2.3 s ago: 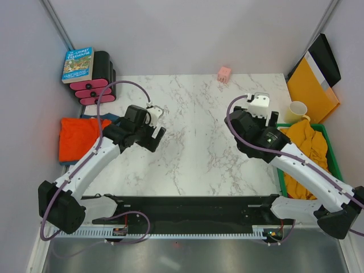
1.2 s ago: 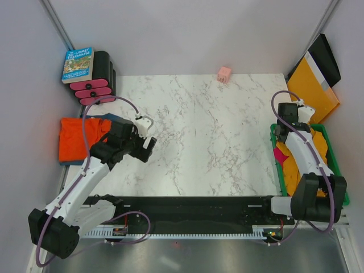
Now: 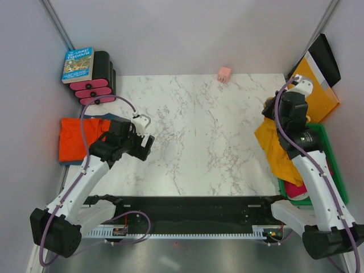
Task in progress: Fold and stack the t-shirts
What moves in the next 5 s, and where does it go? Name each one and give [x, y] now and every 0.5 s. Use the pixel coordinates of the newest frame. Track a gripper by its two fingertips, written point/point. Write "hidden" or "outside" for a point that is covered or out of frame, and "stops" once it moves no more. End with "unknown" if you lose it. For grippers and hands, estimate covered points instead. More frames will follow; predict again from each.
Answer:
yellow t-shirt: [283, 142] [197, 131] [176, 159] [181, 156] [182, 156] [182, 156] [174, 150] [168, 148] [166, 148] [165, 145] [172, 129]
robot's left gripper: [133, 142]/[149, 151] [134, 140]/[150, 149] [132, 138]/[148, 147] [138, 147]/[153, 156] [147, 150]/[158, 159] [155, 162]/[155, 162] [135, 129]/[135, 129] [125, 127]/[125, 127] [125, 127]/[125, 127] [123, 129]/[123, 129] [92, 92]/[92, 92]
robot's right gripper: [268, 102]/[268, 102] [192, 121]/[192, 121] [197, 136]/[197, 136] [203, 143]/[213, 143] [207, 143]/[217, 143] [207, 145]/[217, 145] [211, 148]/[223, 149] [210, 167]/[220, 167] [203, 162]/[214, 162] [210, 160]/[210, 160] [247, 88]/[247, 88]

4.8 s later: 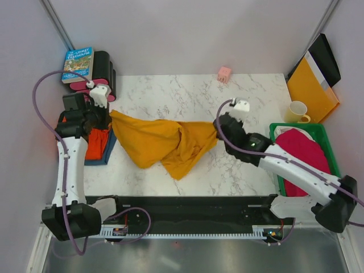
yellow t-shirt: [166, 142] [178, 116] [180, 126] [179, 136] [179, 121] [177, 110] [182, 125] [184, 137] [185, 136] [183, 99] [174, 96]
robot's left gripper: [111, 119]/[111, 119] [89, 86]/[89, 86] [95, 97]/[95, 97] [108, 127]/[108, 127] [76, 49]/[76, 49] [90, 58]/[90, 58] [113, 130]/[113, 130] [118, 142]/[118, 142] [117, 147]/[117, 147] [115, 50]/[115, 50] [123, 95]/[123, 95]
robot's right gripper: [223, 126]/[223, 126] [258, 96]/[258, 96] [261, 117]/[261, 117] [256, 149]/[256, 149] [264, 66]/[264, 66] [245, 59]/[245, 59] [256, 129]/[256, 129] [250, 138]/[250, 138] [251, 142]/[251, 142] [244, 51]/[244, 51] [246, 103]/[246, 103]

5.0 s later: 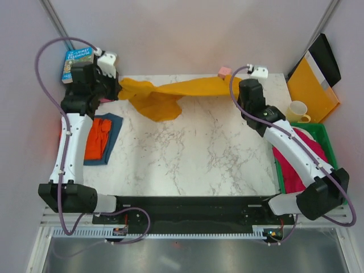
yellow t-shirt: [173, 96] [191, 133] [192, 134] [192, 134] [192, 134] [192, 134] [193, 133] [192, 133] stops
robot's left gripper: [121, 87]/[121, 87] [123, 137]/[138, 145] [130, 143]/[144, 149] [132, 149]/[144, 153] [134, 151]/[141, 153] [134, 154]/[141, 156] [137, 147]/[137, 147] [133, 143]/[135, 144] [127, 150]/[138, 155] [131, 160]/[138, 164] [133, 162]/[135, 163]
robot's right gripper: [246, 96]/[246, 96] [245, 137]/[257, 140] [240, 135]/[255, 138] [238, 139]/[251, 141] [237, 139]/[250, 141] [236, 140]/[249, 142] [236, 141]/[249, 143] stops

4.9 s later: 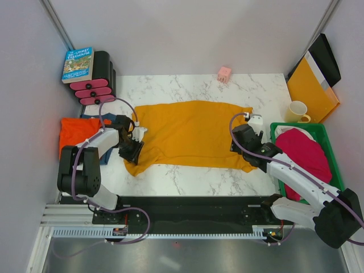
robot's left gripper: [133, 161]/[137, 163] [134, 160]/[134, 160] [132, 151]/[132, 151] [132, 153]/[133, 154] [132, 154]/[136, 157] [133, 162]/[134, 162] [131, 159]/[135, 161] [133, 159]/[133, 159] [132, 154]/[132, 154] stops
robot's right gripper: [235, 144]/[248, 146] [234, 145]/[247, 147] [233, 145]/[246, 147] [232, 146]/[245, 148] [232, 145]/[245, 147] [234, 145]/[247, 148] [234, 147]/[247, 149] [234, 147]/[247, 149] [248, 157]/[258, 161] [239, 161]/[250, 166] [240, 163]/[246, 166]

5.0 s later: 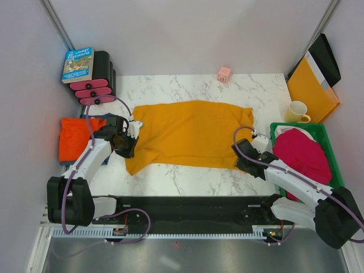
yellow t-shirt: [190, 135] [190, 135] [186, 122] [184, 108] [176, 120] [184, 153] [189, 148] [187, 116] [181, 119] [179, 145] [184, 140]
robot's left gripper: [133, 156]/[133, 156] [133, 155]/[133, 155] [129, 143]/[129, 143] [97, 99]/[97, 99] [50, 86]/[50, 86] [74, 101]/[74, 101] [111, 102]/[111, 102] [75, 56]/[75, 56] [19, 90]/[19, 90] [114, 99]/[114, 99] [117, 99]/[117, 99]
robot's right gripper: [240, 163]/[246, 166] [241, 163]/[242, 163] [243, 132]/[243, 132] [276, 81]/[276, 81] [306, 74]/[306, 74] [297, 88]/[297, 88] [265, 101]/[265, 101] [290, 58]/[290, 58] [338, 60]/[338, 60] [260, 98]/[260, 98] [260, 103]/[260, 103]

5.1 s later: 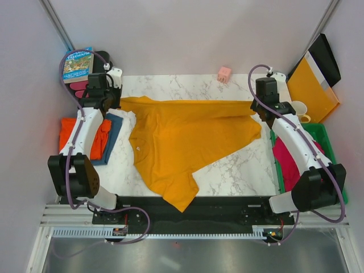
yellow t-shirt: [185, 140] [179, 82] [201, 131] [185, 98] [186, 120] [188, 135] [189, 143] [187, 124] [190, 122] stops
robot's left gripper: [118, 100]/[118, 100] [67, 32]/[67, 32] [86, 74]/[86, 74] [58, 64]/[58, 64] [23, 74]/[23, 74] [100, 77]/[100, 77] [125, 95]/[125, 95] [129, 66]/[129, 66] [139, 75]/[139, 75] [141, 76]/[141, 76] [138, 81]/[138, 81]
robot's right gripper: [260, 104]/[260, 104] [303, 52]/[303, 52] [274, 85]/[274, 85] [325, 73]/[325, 73] outside [271, 92]/[271, 92] [254, 111]/[254, 111] [254, 85]/[254, 85] [259, 90]/[259, 90] [258, 93]/[258, 93] [258, 96]/[258, 96]

